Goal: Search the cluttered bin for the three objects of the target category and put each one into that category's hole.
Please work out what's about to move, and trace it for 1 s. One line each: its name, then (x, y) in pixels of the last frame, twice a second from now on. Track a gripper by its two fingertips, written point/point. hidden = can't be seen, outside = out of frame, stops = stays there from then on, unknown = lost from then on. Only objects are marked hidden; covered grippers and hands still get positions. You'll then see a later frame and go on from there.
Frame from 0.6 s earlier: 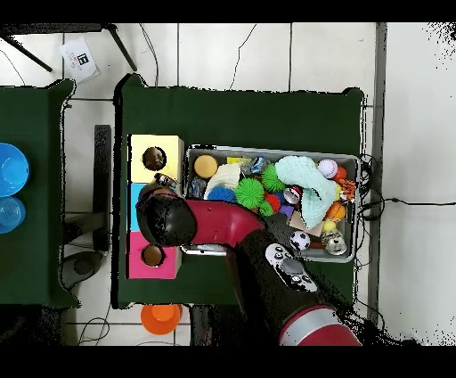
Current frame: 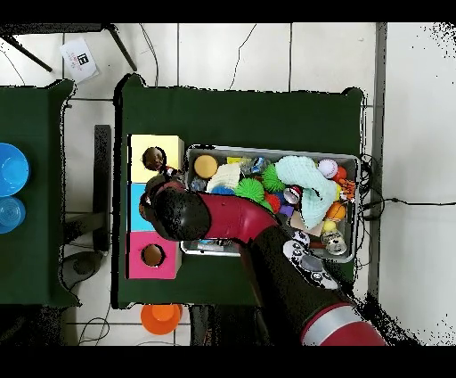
gripper: (153, 183)/(161, 170) (153, 178)/(161, 164) (156, 174)/(165, 161)

